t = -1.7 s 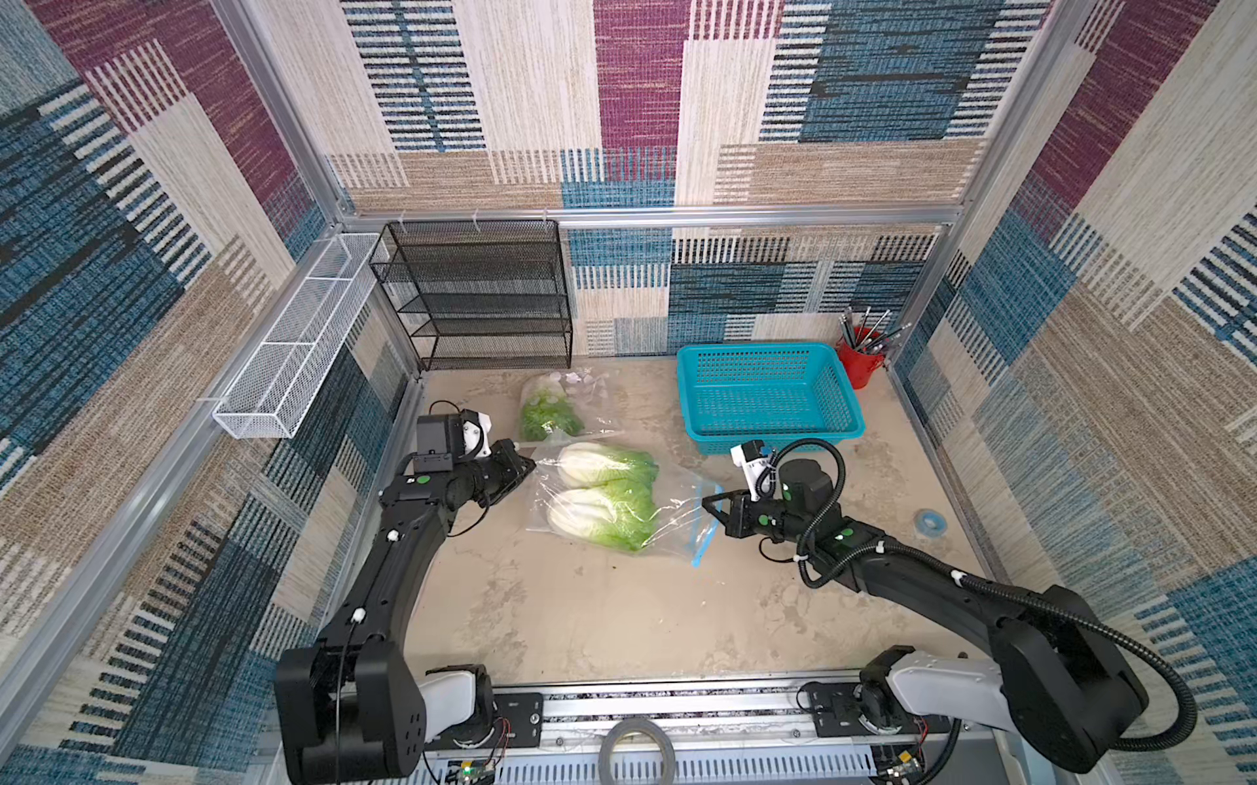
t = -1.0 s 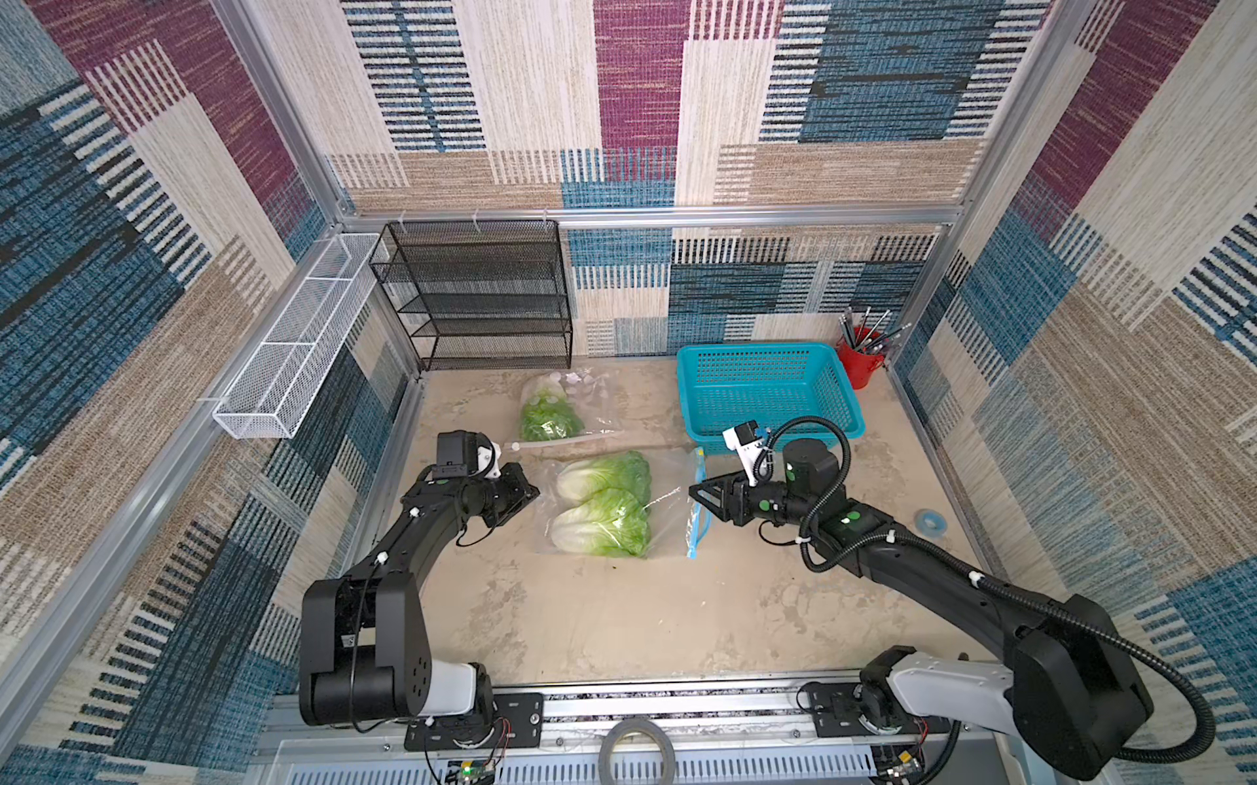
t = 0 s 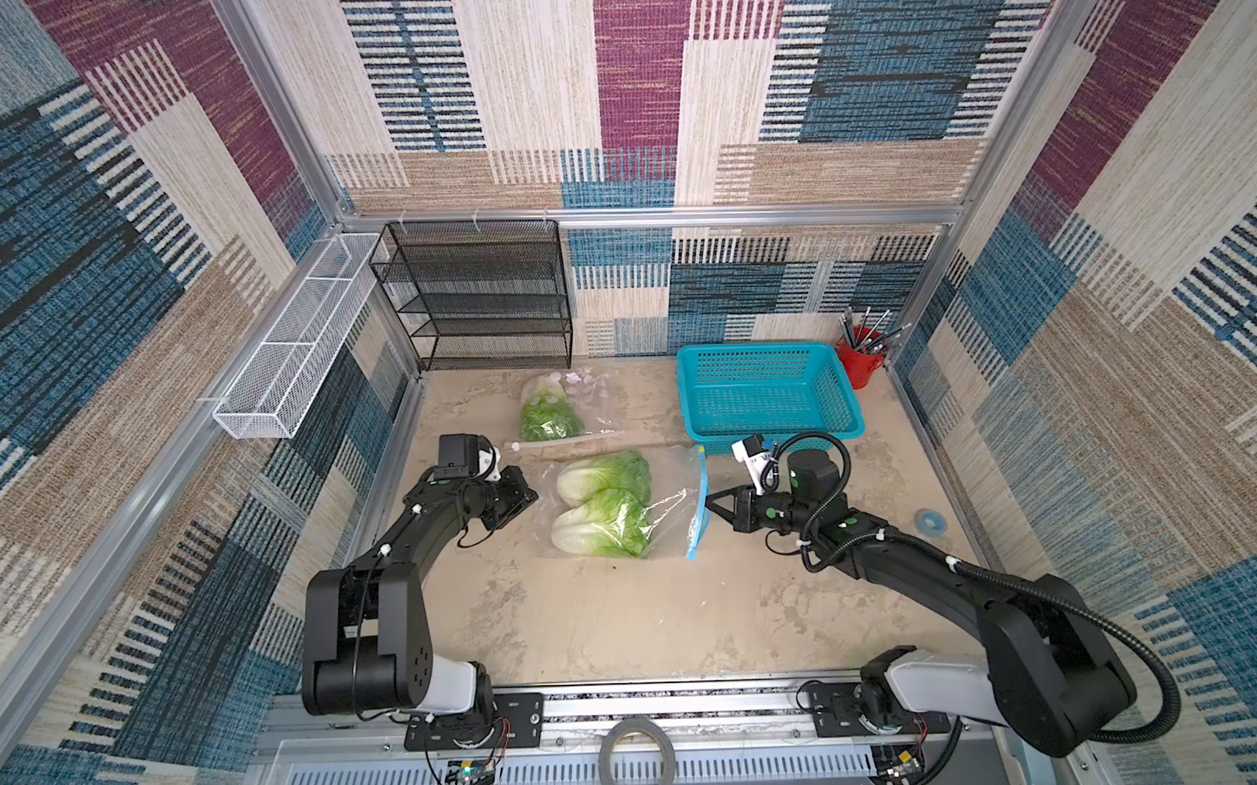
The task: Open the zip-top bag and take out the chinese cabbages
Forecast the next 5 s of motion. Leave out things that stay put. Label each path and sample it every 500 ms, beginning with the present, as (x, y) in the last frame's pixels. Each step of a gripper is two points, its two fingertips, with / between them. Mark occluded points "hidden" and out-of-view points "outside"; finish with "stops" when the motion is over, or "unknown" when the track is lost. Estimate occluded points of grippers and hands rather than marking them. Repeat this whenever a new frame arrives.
robot's left gripper: (537, 496)/(537, 496) (540, 499)/(540, 499) (546, 499)/(546, 499) (548, 500)/(548, 500) (550, 500)/(550, 500) (551, 499)/(551, 499) (552, 500)/(552, 500) (552, 501)/(553, 500) stops
robot's right gripper: (704, 501)/(705, 501) (692, 505)/(693, 505) (674, 515)/(676, 515) (662, 519)/(668, 518) (653, 520)/(658, 520) (648, 522)/(658, 522) (646, 523)/(649, 523) (640, 529)/(648, 529) (636, 532)/(643, 531) (628, 530)/(633, 530) (625, 530)/(626, 530)

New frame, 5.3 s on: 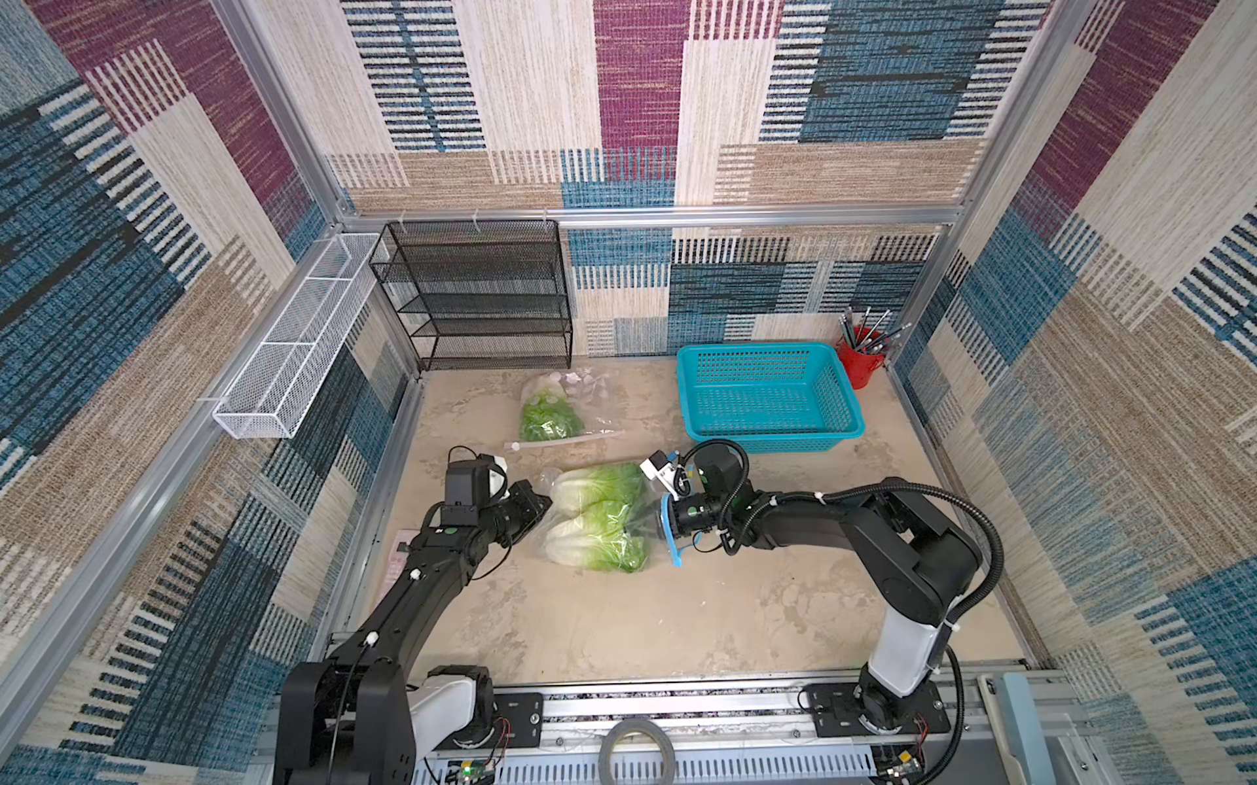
clear zip-top bag with blue seal: (611, 516) (611, 520) (614, 515) (619, 516) (626, 517) (632, 519) (638, 521) (640, 522) (634, 521) (628, 520) (624, 521)
chinese cabbage with broad white stalk: (597, 540) (601, 548) (606, 541) (616, 540) (629, 540) (636, 541) (638, 543) (640, 542) (643, 539) (647, 537) (660, 530)
leafy green chinese cabbage: (601, 489) (603, 495) (605, 488) (616, 488) (632, 490) (641, 492) (643, 493) (646, 491) (630, 494) (613, 499) (599, 505)
robot's left gripper: (550, 501)/(551, 501) (537, 510)/(537, 510) (525, 508)/(525, 508) (519, 510)/(519, 510) (517, 502)/(517, 501) (528, 515)/(542, 503) (563, 529)/(590, 510) (601, 512)/(601, 512) (585, 505)/(585, 505) (549, 517)/(550, 517) (534, 523)/(535, 523)
robot's right gripper: (625, 530)/(626, 530) (630, 535)/(631, 535) (636, 530)/(636, 530) (647, 528)/(648, 527) (653, 526)/(653, 526) (655, 530)/(656, 529) (654, 530)/(655, 530) (653, 529)/(654, 529) (670, 528)/(671, 528) (679, 534)/(679, 534) (695, 529)/(696, 529)

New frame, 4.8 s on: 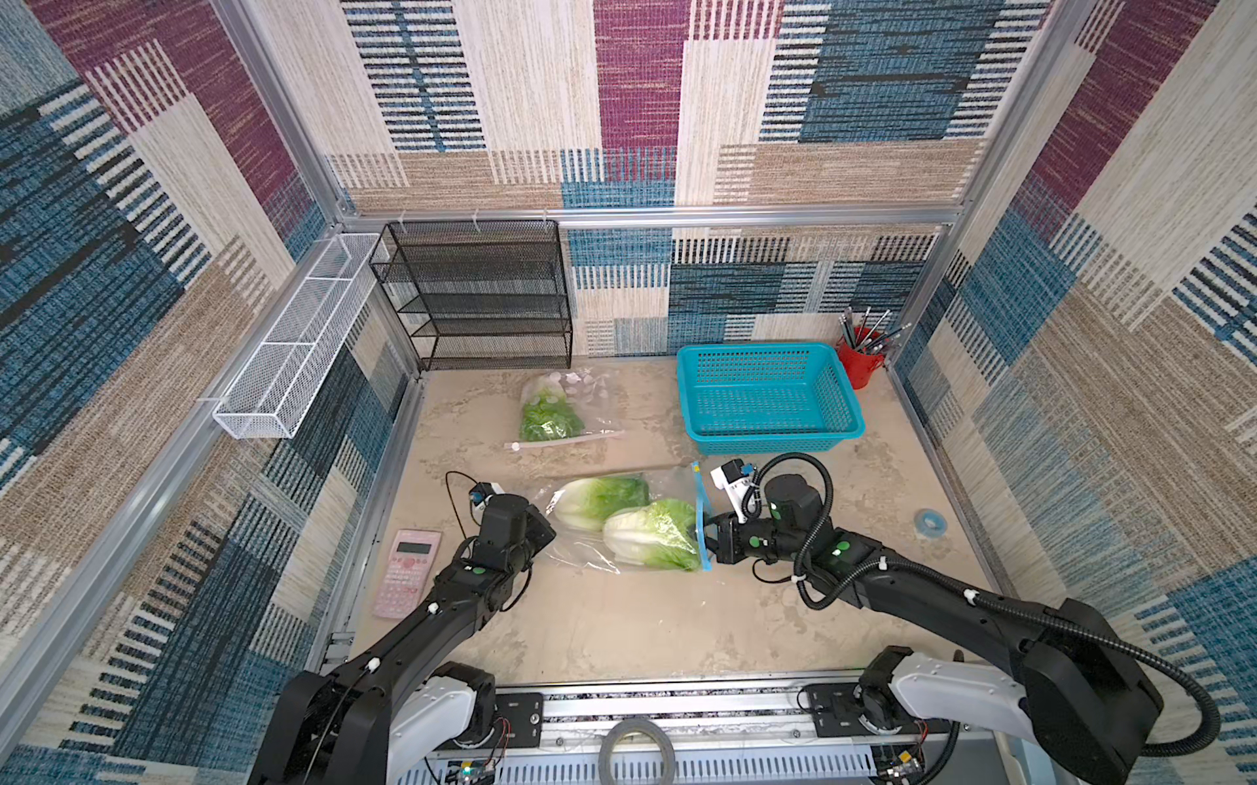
chinese cabbage with broad white stalk: (652, 536) (672, 522) (715, 505) (726, 470) (728, 425) (730, 380) (730, 383) (726, 394) (723, 400) stops
robot's right gripper: (688, 531)/(689, 530) (708, 524)/(709, 523) (727, 512)/(728, 512) (746, 468)/(747, 468) (734, 393)/(736, 393) (736, 365)/(738, 365) (731, 376)/(733, 376) (722, 387)/(726, 387) (711, 395)/(726, 395) (710, 394)/(737, 394) (716, 462)/(735, 460)

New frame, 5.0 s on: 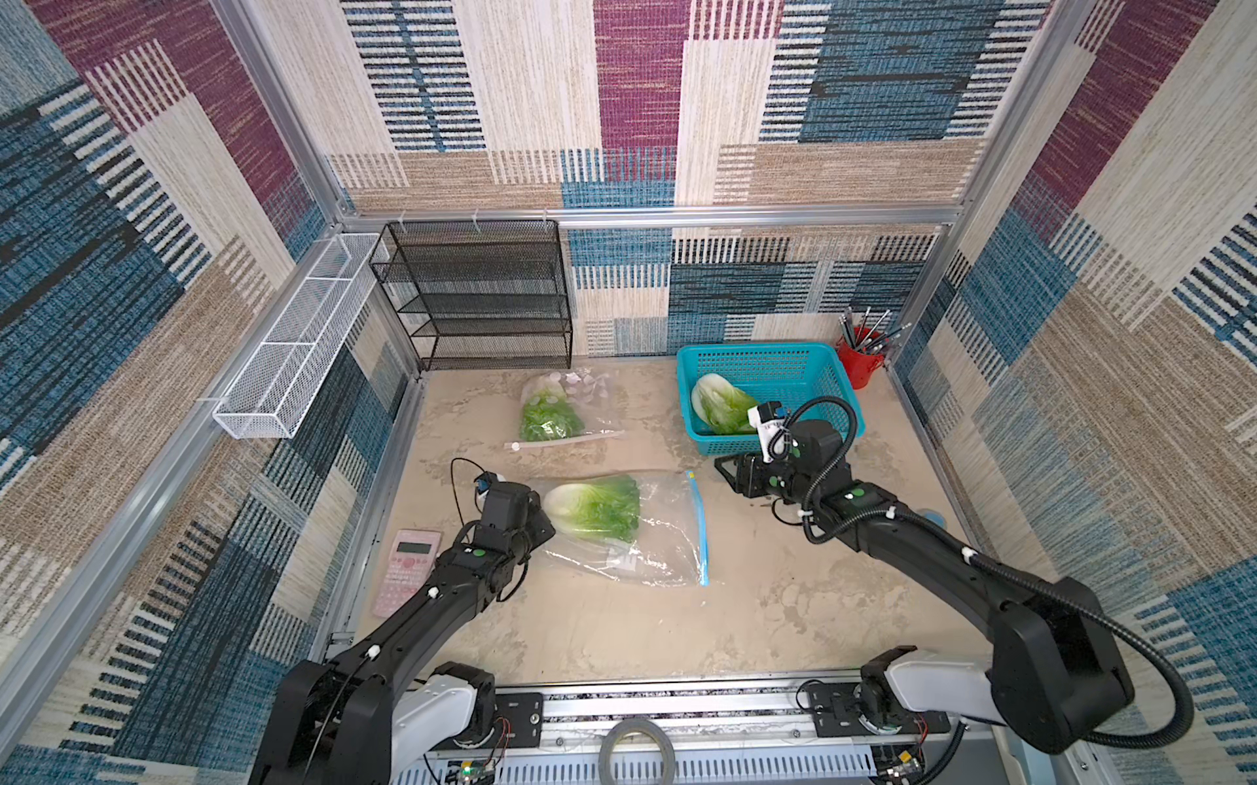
robot's right gripper: (716, 462)/(735, 460) (719, 520)/(726, 519) (711, 535)/(717, 534) (702, 537)/(706, 537) (695, 527)/(700, 526) (703, 517)/(711, 516) (687, 528)/(691, 529) (663, 529)/(672, 529) (658, 532)/(659, 532) (646, 528)/(652, 528) (638, 524)/(643, 525)

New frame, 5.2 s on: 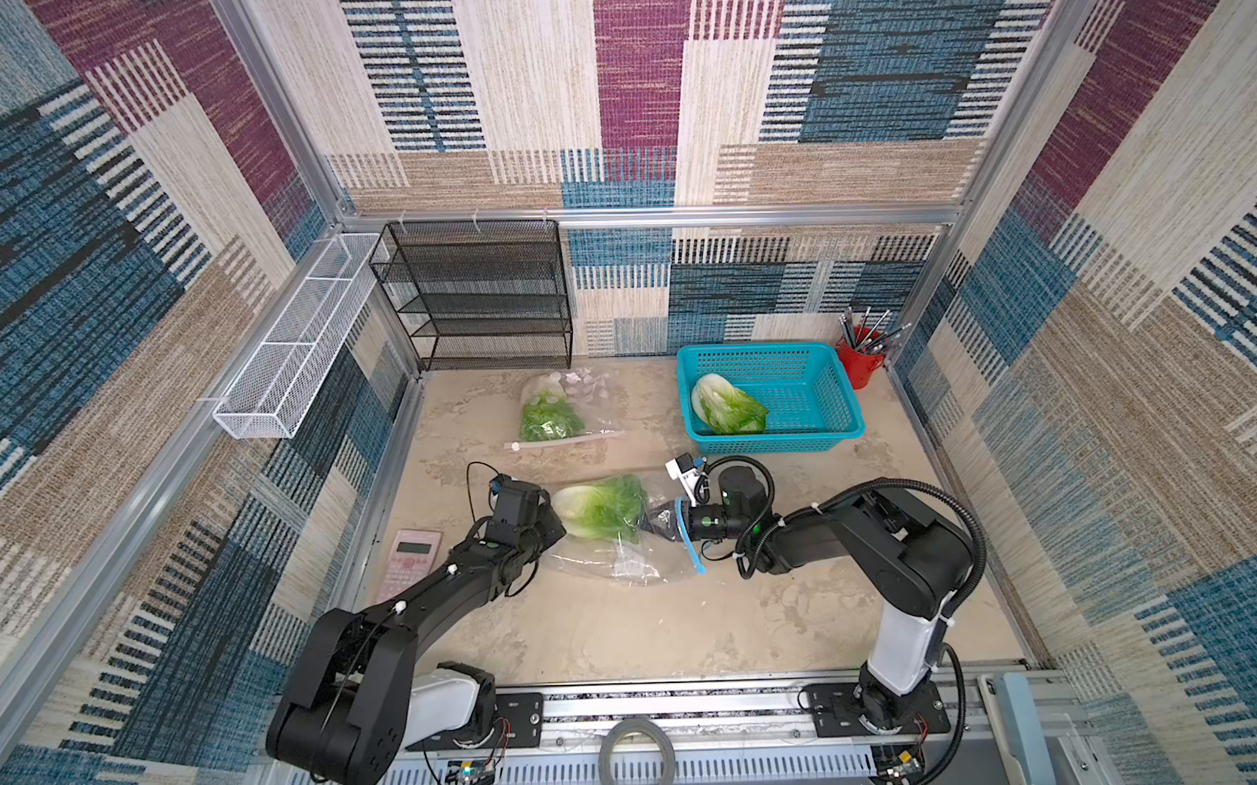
leafy green chinese cabbage: (599, 508) (601, 508) (605, 508) (609, 508) (616, 517) (632, 522) (649, 523) (662, 520) (674, 516) (689, 514) (707, 512)
robot's left gripper: (552, 523)/(553, 523) (556, 523)/(556, 523) (561, 521)/(561, 521) (561, 518)/(561, 517) (542, 524)/(543, 524) (531, 530)/(531, 529) (526, 532)/(527, 531) stops
robot's right gripper: (635, 522)/(643, 522) (627, 517)/(637, 518) (622, 514)/(630, 515) (626, 511)/(627, 511) (631, 519)/(631, 519) (647, 526)/(647, 526) (667, 524)/(668, 524) (675, 520)/(676, 520) (688, 519)/(689, 519) (702, 519)/(703, 519) (717, 519)/(718, 518)

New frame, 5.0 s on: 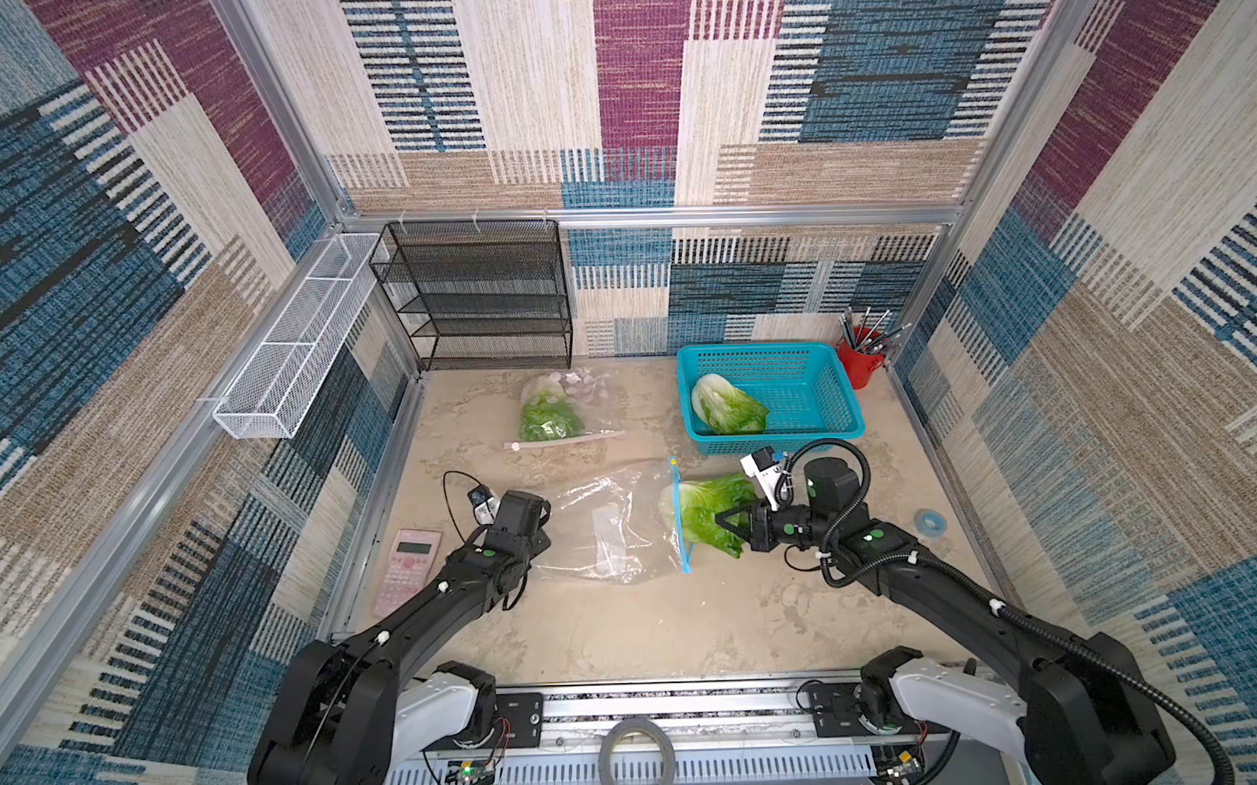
leafy green chinese cabbage: (707, 512) (729, 510) (738, 506) (748, 498) (755, 483) (760, 458) (768, 425) (774, 401) (777, 382) (780, 363) (778, 387)
robot's left gripper: (522, 535)/(522, 534) (526, 528)/(527, 528) (531, 525)/(531, 524) (524, 523)/(535, 515) (514, 524)/(541, 506) (503, 490)/(543, 473) (501, 470)/(555, 463) (514, 468)/(567, 468) (513, 471)/(567, 475) stops
robot's right gripper: (717, 519)/(718, 518) (732, 519)/(733, 518) (741, 512)/(743, 512) (751, 506)/(752, 506) (757, 496)/(758, 496) (758, 466)/(759, 466) (764, 432)/(766, 431) (780, 392)/(782, 392) (775, 358)/(777, 358) (774, 361)/(775, 361) (773, 383)/(775, 383)

